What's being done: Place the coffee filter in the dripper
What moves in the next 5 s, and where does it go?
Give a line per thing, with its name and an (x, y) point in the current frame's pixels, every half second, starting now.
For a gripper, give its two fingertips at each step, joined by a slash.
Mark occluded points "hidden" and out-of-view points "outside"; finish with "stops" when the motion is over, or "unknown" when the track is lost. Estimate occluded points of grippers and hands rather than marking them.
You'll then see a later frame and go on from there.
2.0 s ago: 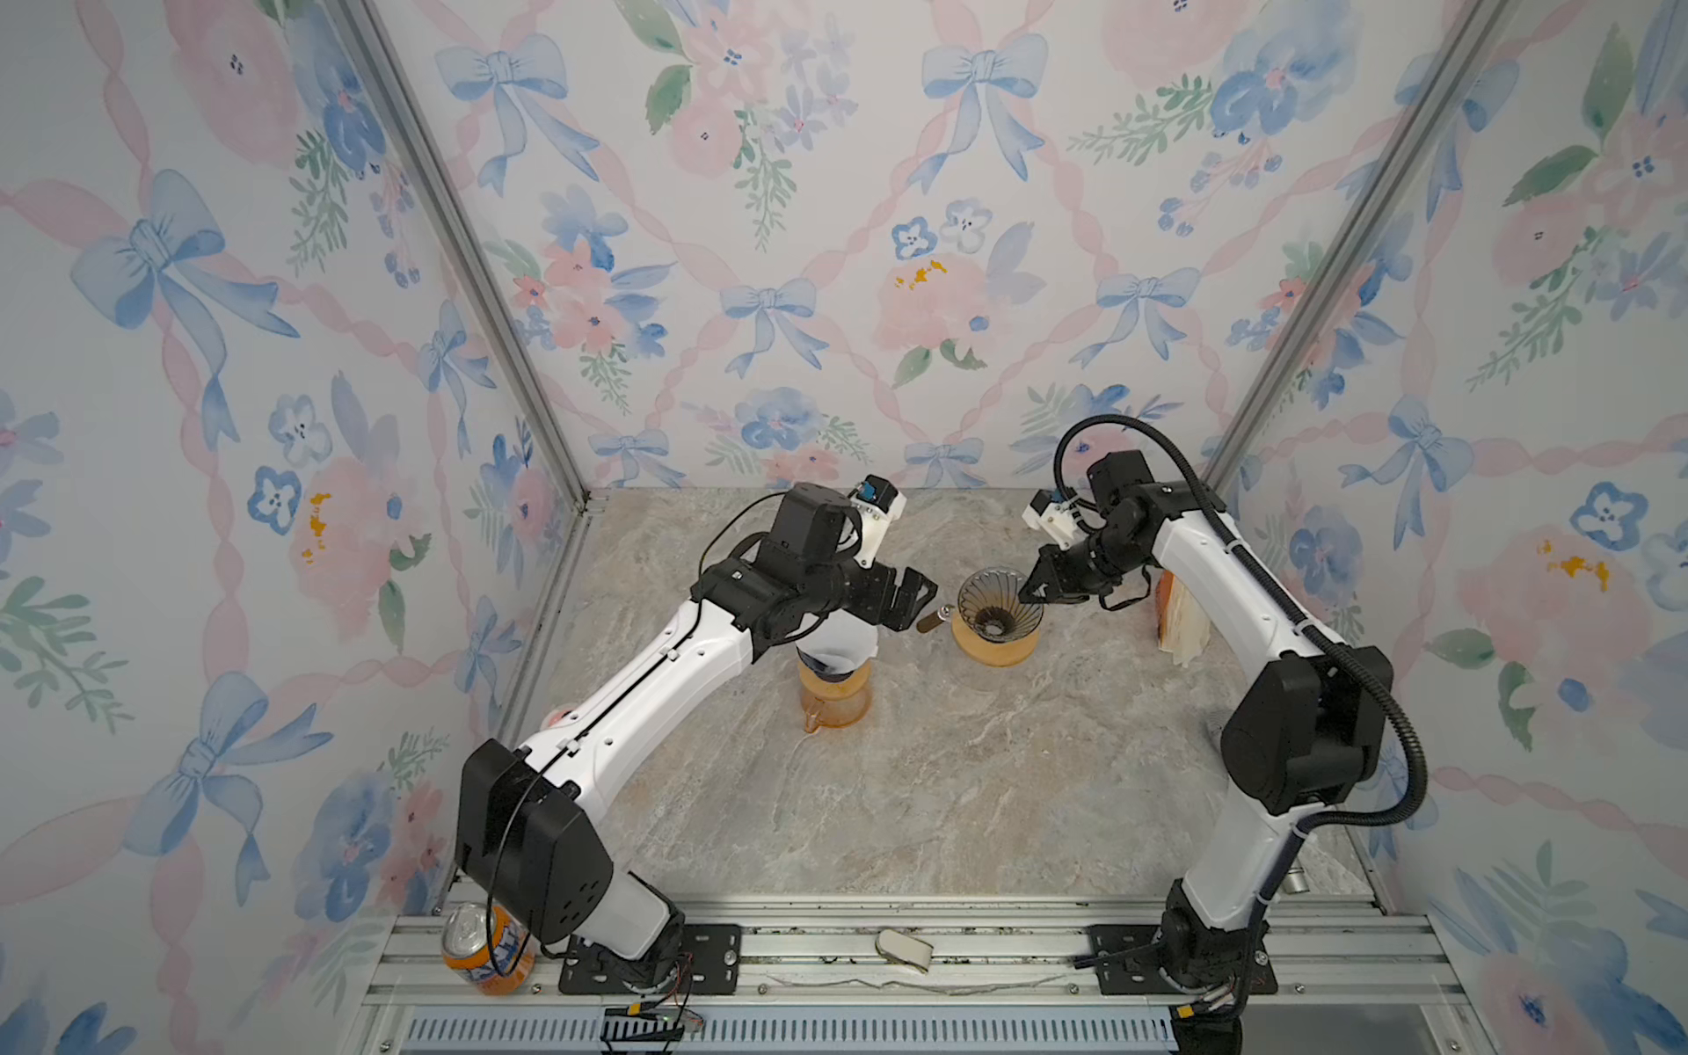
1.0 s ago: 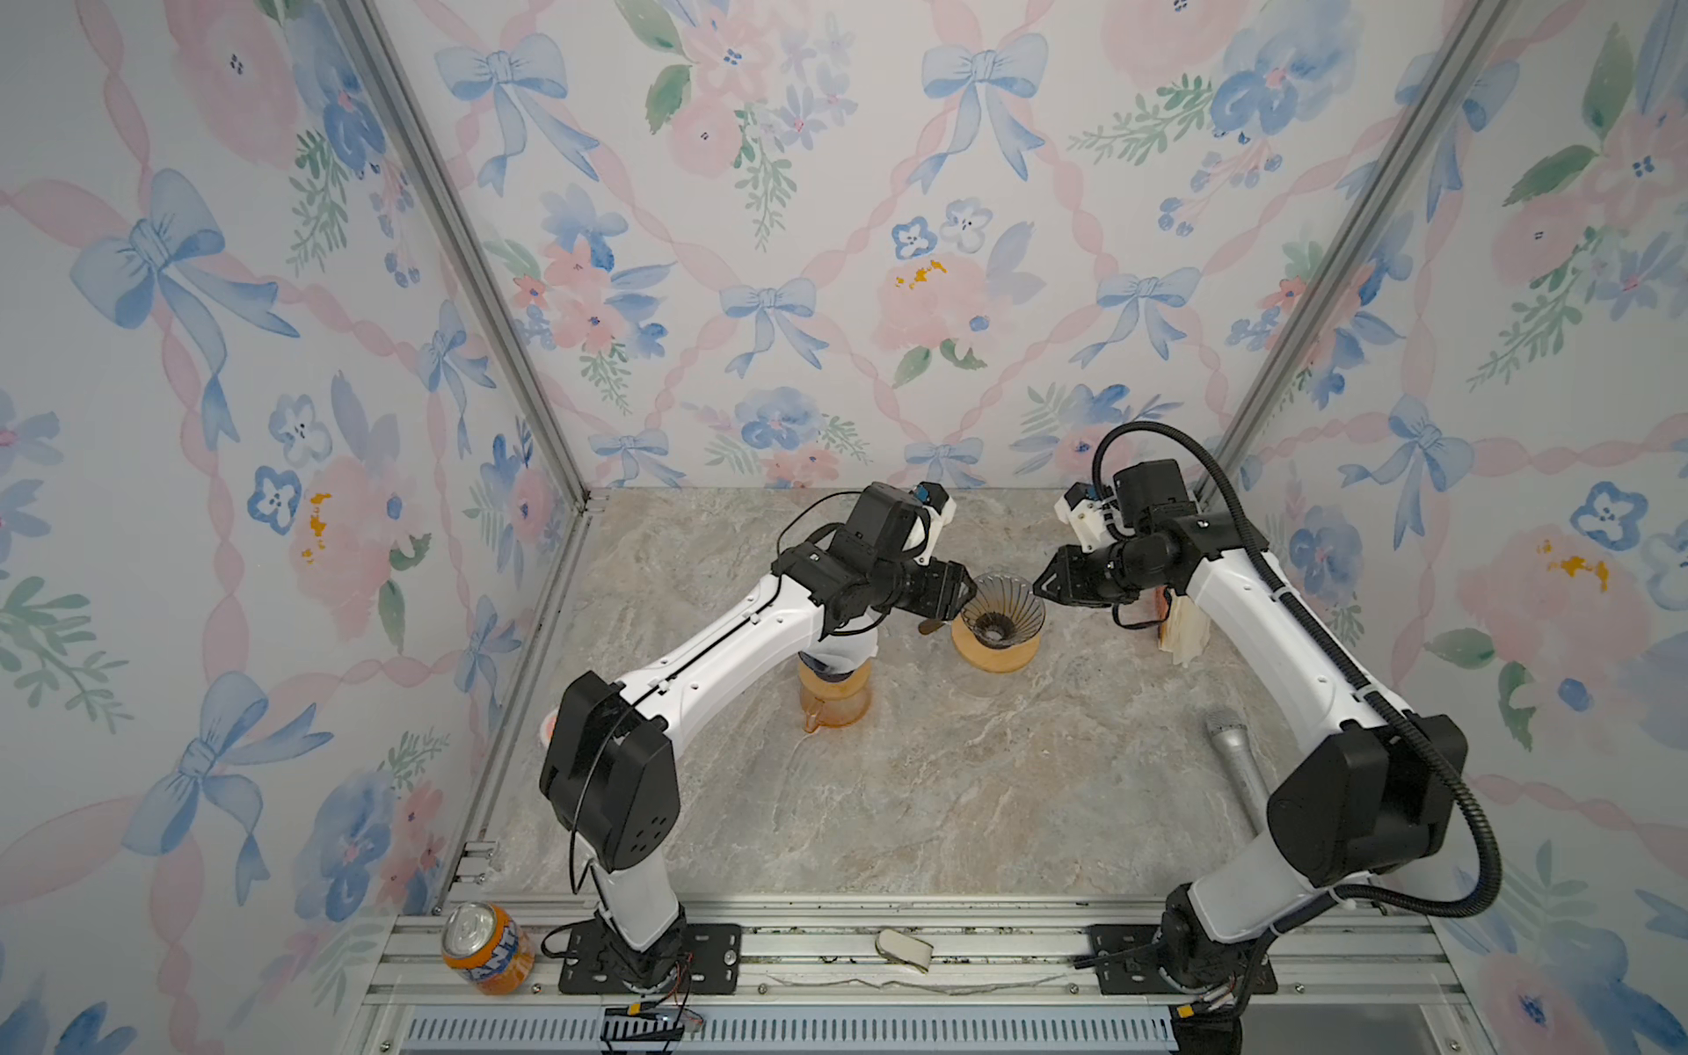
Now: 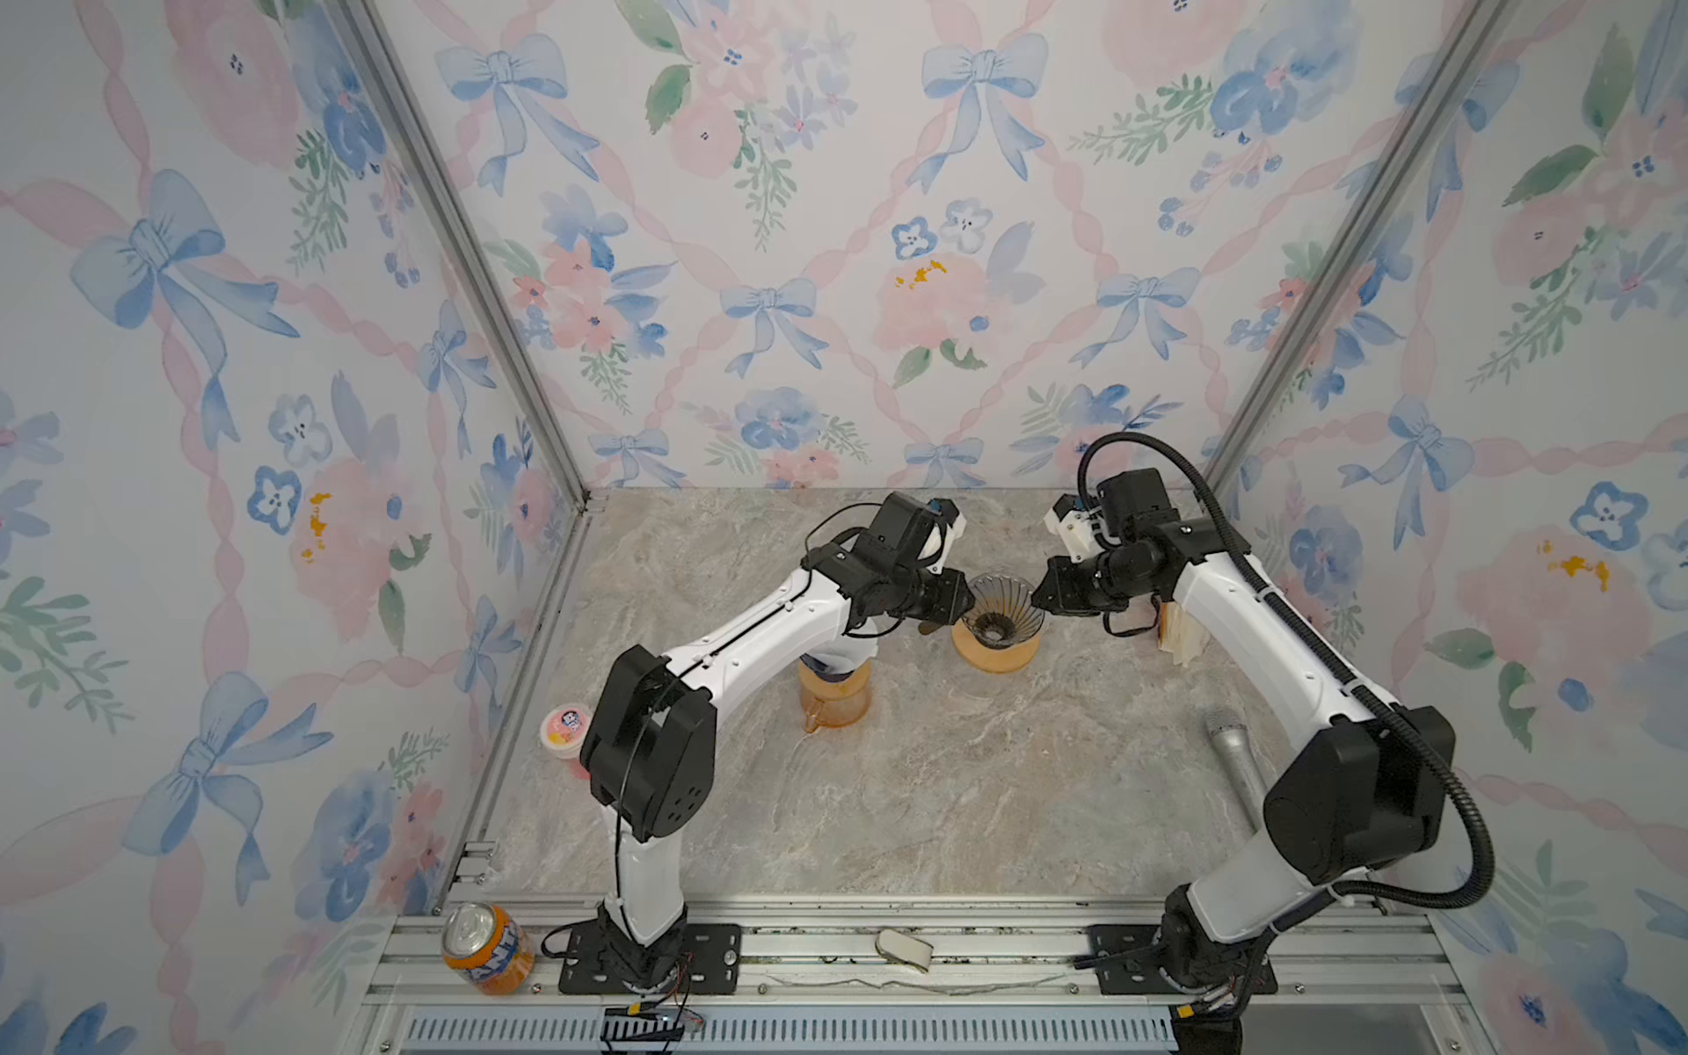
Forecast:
robot's left gripper: (958, 600)/(974, 603) (962, 603)/(970, 605) (963, 595)/(966, 596) (963, 587)/(964, 587) (961, 580)/(963, 580) (959, 577)/(960, 577) (959, 576)/(962, 576) (954, 583)/(972, 584) (951, 576)/(979, 578) (949, 538)/(996, 549) (940, 548)/(999, 576)
robot's right gripper: (1033, 601)/(1038, 601) (1032, 600)/(1034, 600) (1031, 601)/(1033, 601) (1030, 597)/(1031, 597) (1028, 593)/(1030, 594) (1027, 592)/(1028, 592) (1026, 591)/(1030, 592) (1026, 588)/(1037, 592) (1035, 569)/(1051, 573) (1095, 549)/(1117, 552) (1222, 598)/(1244, 610)

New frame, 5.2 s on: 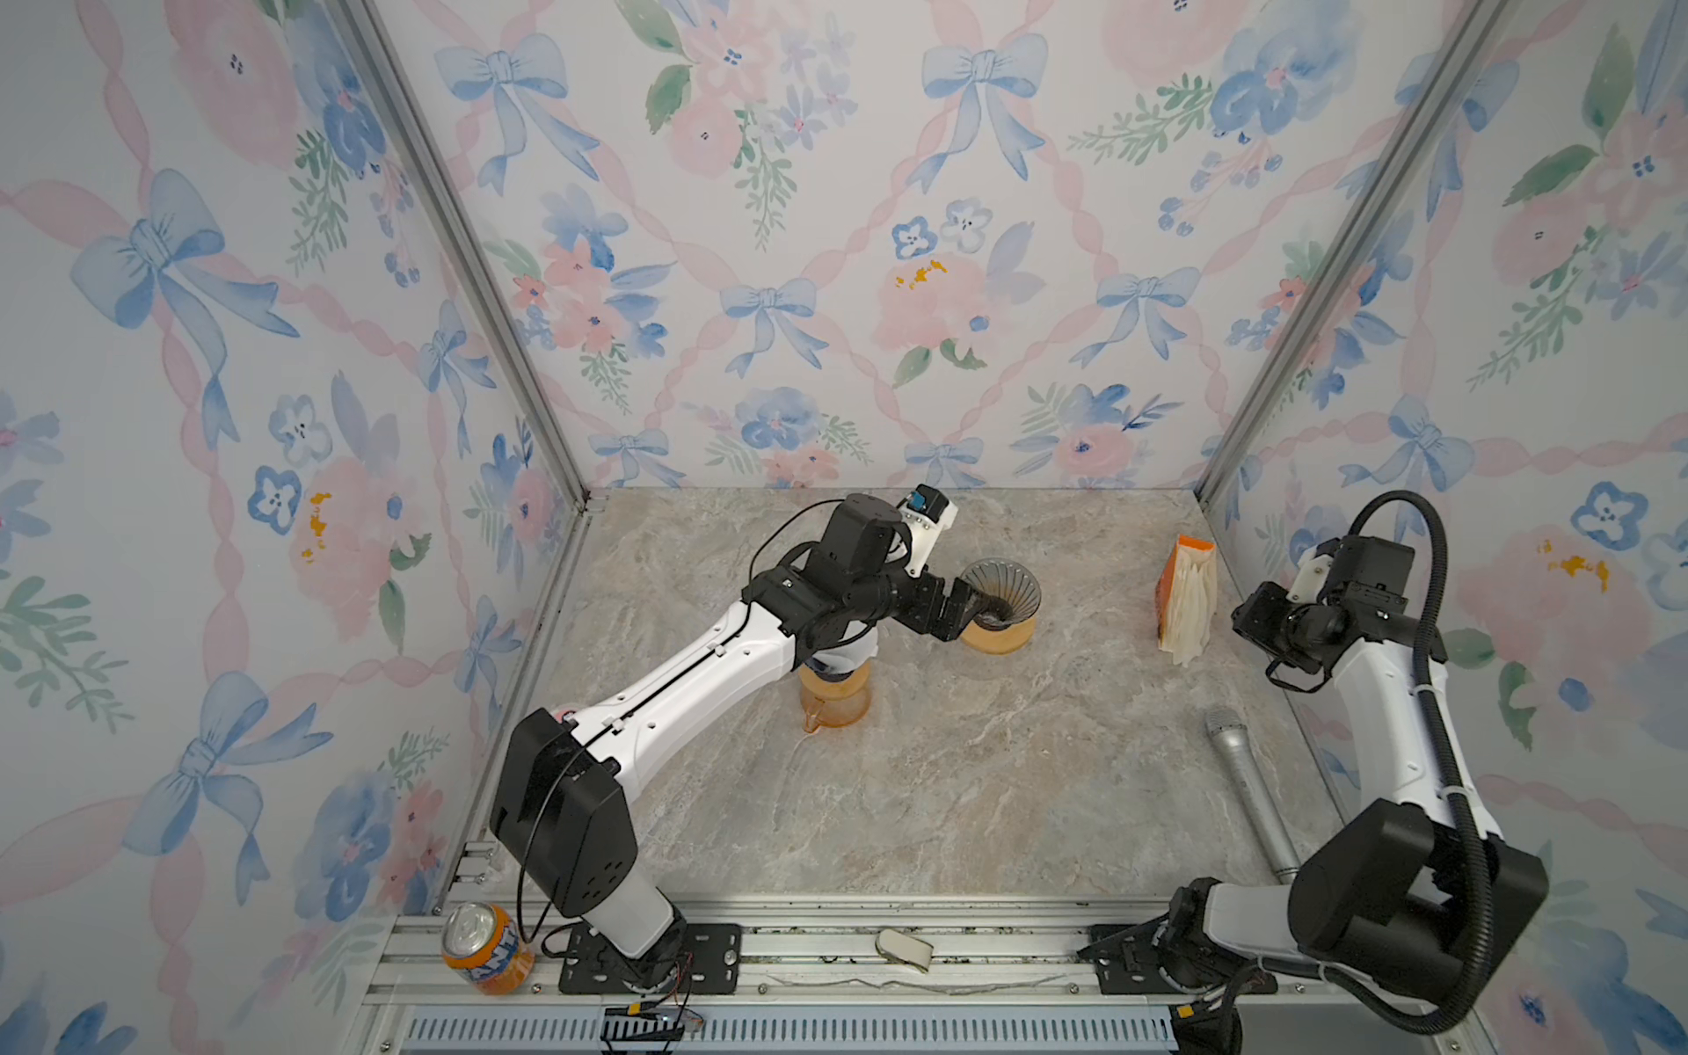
robot's right gripper: (1234, 613)/(1256, 628) (1200, 643)/(1216, 653) (1196, 656)/(1207, 662) (1201, 652)/(1210, 657) (1196, 648)/(1205, 653) (1197, 648)/(1198, 648) (1208, 639)/(1209, 640) (1199, 630)/(1208, 634) (1182, 631)/(1191, 635) stops

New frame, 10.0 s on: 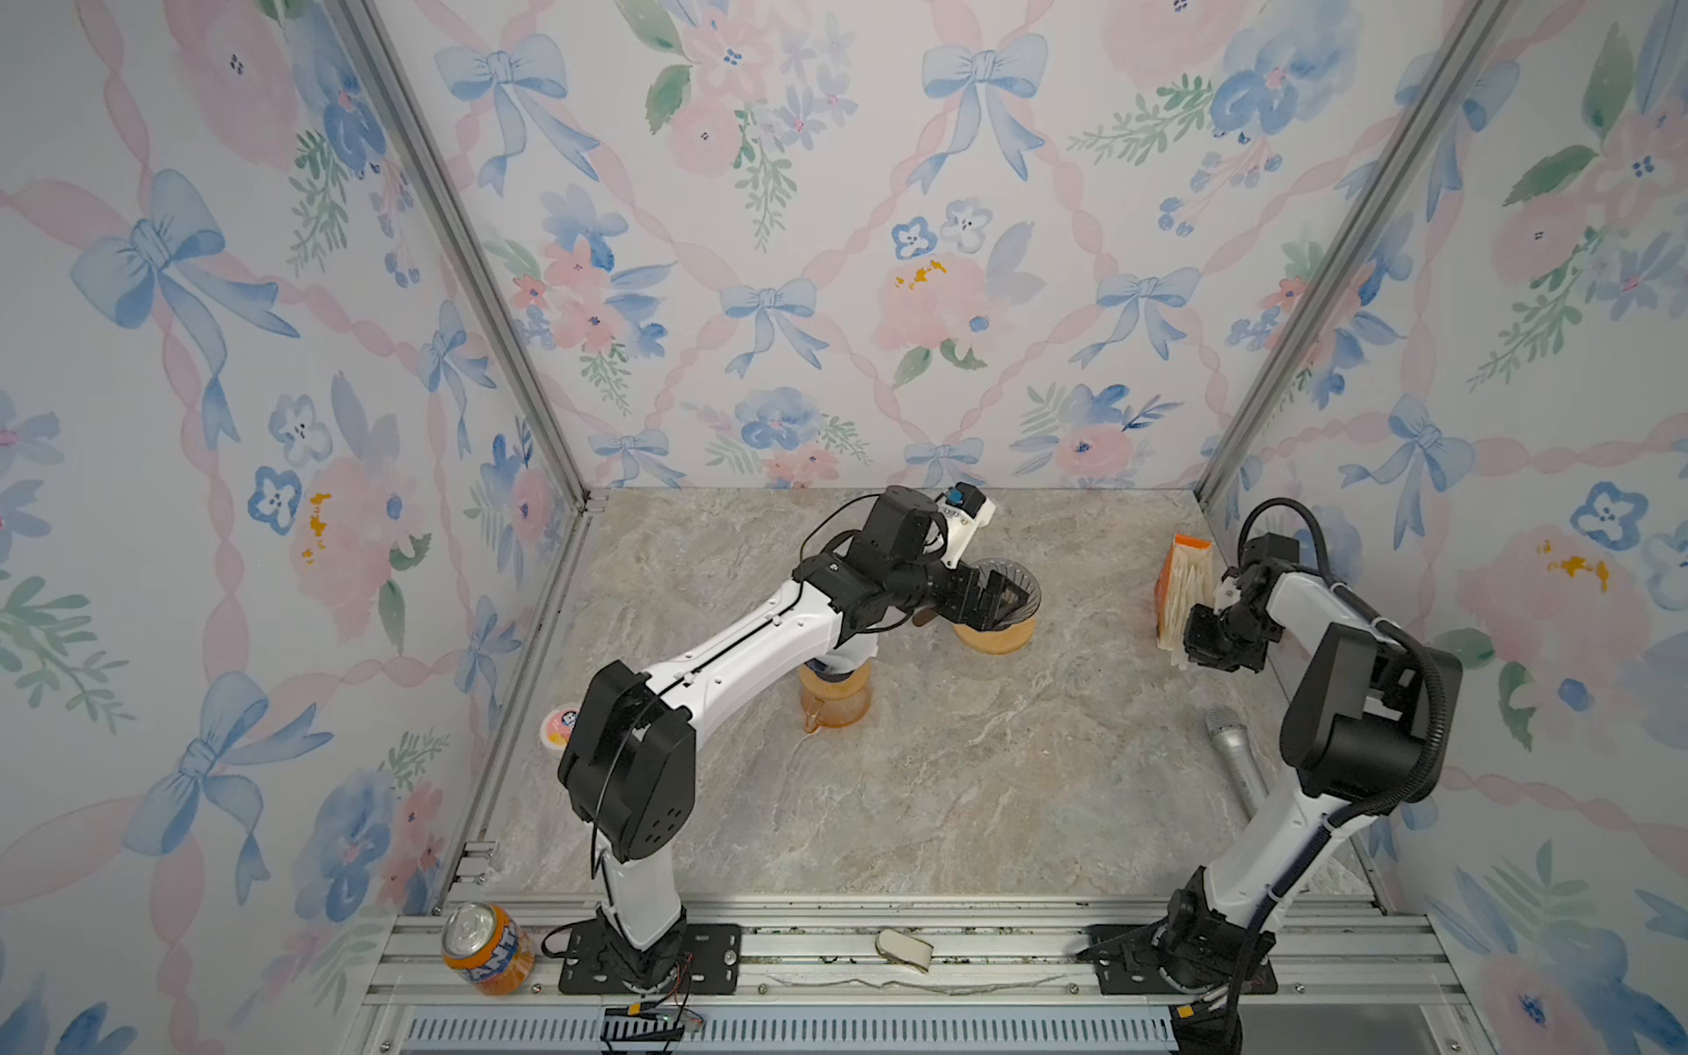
white paper coffee filter: (1195, 604) (1197, 602) (1205, 596) (1217, 579) (1225, 560) (1188, 539) (1129, 520) (1061, 550) (1016, 574) (1000, 578) (1002, 583)
robot's left gripper: (974, 574)/(1025, 599) (976, 578)/(1028, 602) (976, 578)/(1028, 603) (976, 578)/(1028, 603) (976, 579)/(1028, 604) (975, 575)/(1028, 600) (947, 557)/(1002, 585) (912, 566)/(968, 592) stops
robot's right gripper: (1192, 658)/(1201, 662) (1201, 652)/(1202, 652) (1210, 637)/(1211, 637) (1216, 612)/(1217, 612) (1223, 579)/(1223, 579) (1181, 554)/(1182, 554) (1109, 540)/(1110, 541) (1044, 572)/(1044, 572) (1008, 588)/(1009, 589) (991, 594)/(993, 596) (1001, 602)/(1004, 606)

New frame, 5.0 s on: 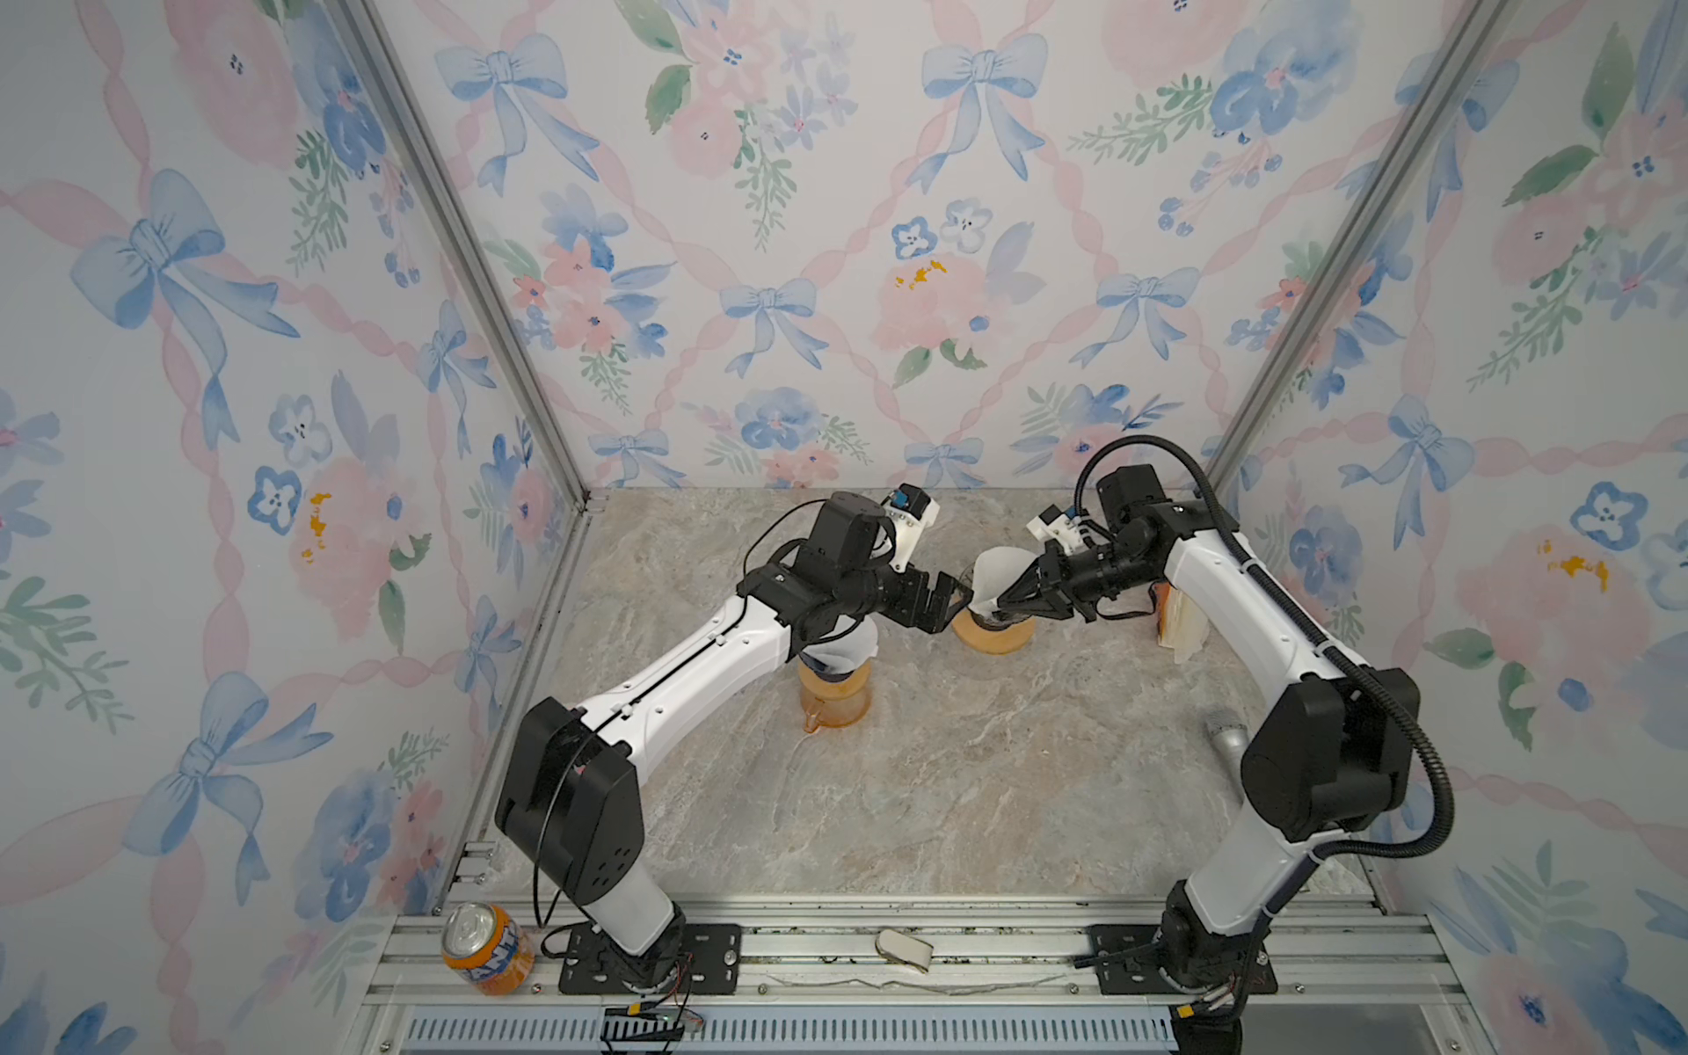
robot's left gripper: (915, 571)/(970, 596) (938, 554)/(992, 576) (946, 553)/(998, 571) (935, 567)/(982, 579) stops
robot's right gripper: (1001, 602)/(1004, 606) (1018, 609)/(1022, 611) (1023, 610)/(1028, 611) (1015, 598)/(1036, 598) (1023, 563)/(1050, 563) (1014, 576)/(1041, 577) (1018, 588)/(1044, 588) stops

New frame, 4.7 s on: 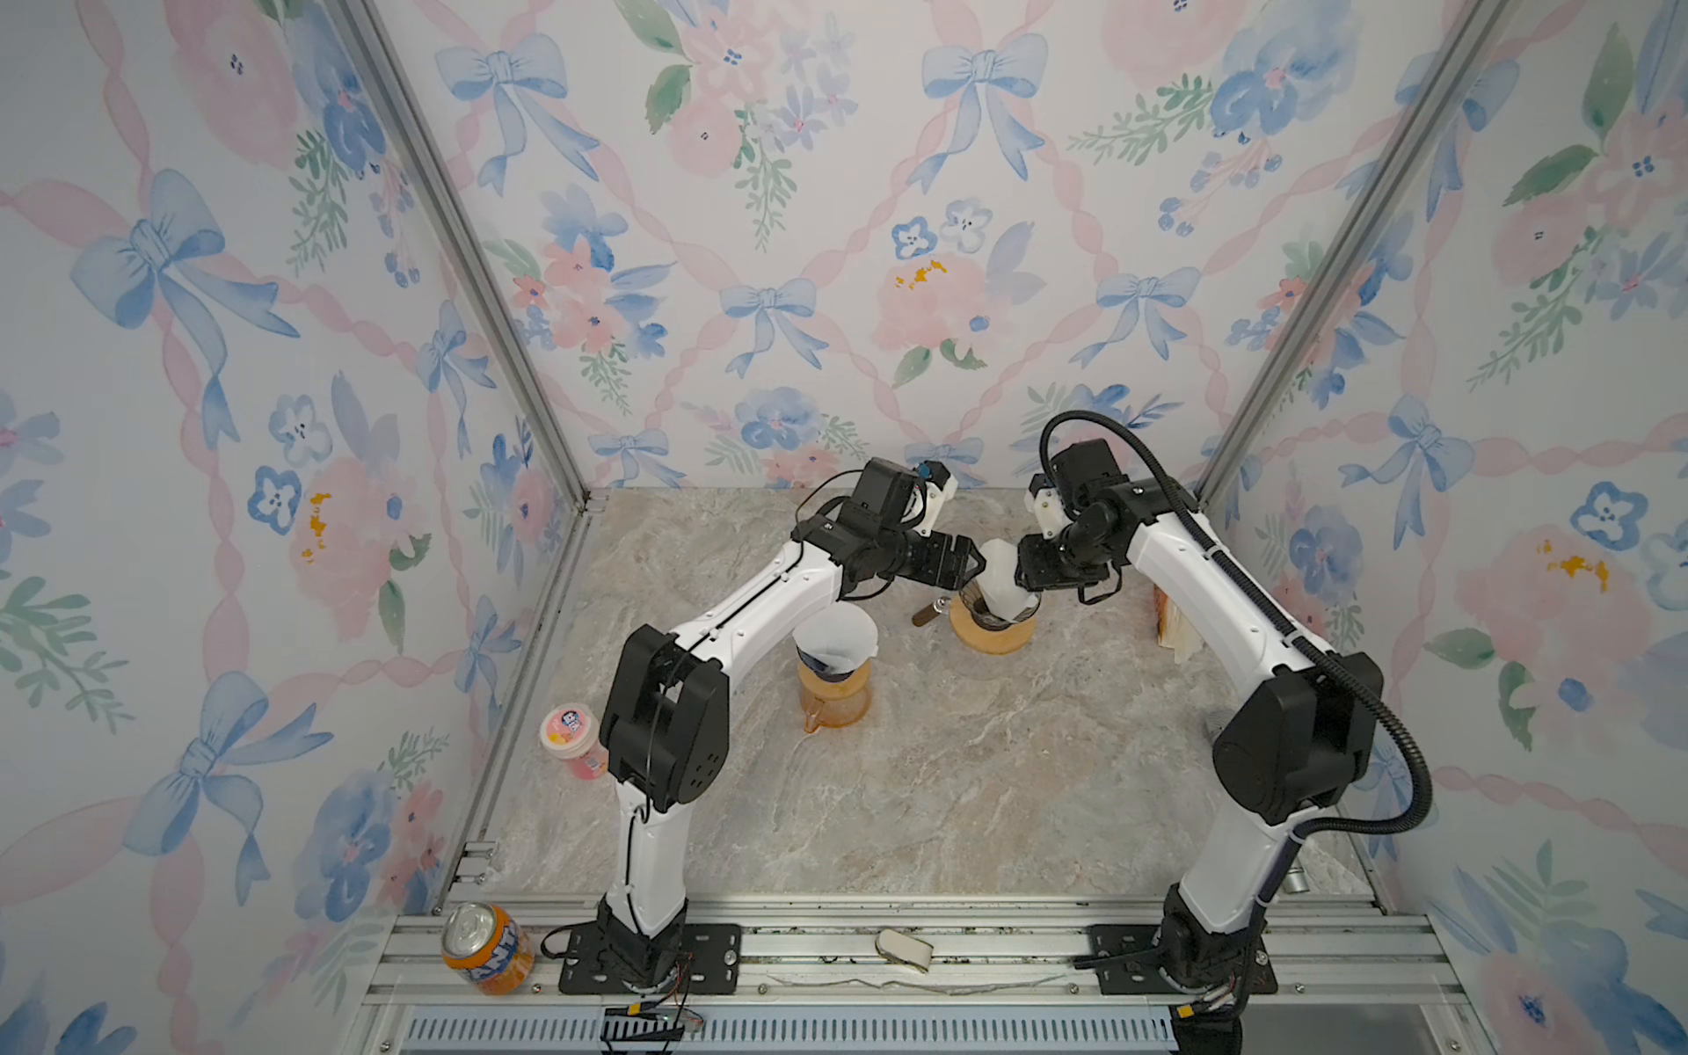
robot's right gripper: (1017, 580)/(1047, 578) (1014, 599)/(1042, 597) (1000, 602)/(1026, 600) (995, 606)/(1024, 604) (996, 607)/(1024, 605) (996, 604)/(1028, 603) (1012, 596)/(1036, 597) (1016, 601)/(1030, 603) (1021, 602)/(1044, 606) (1015, 599)/(1040, 603) (1015, 583)/(1044, 588)

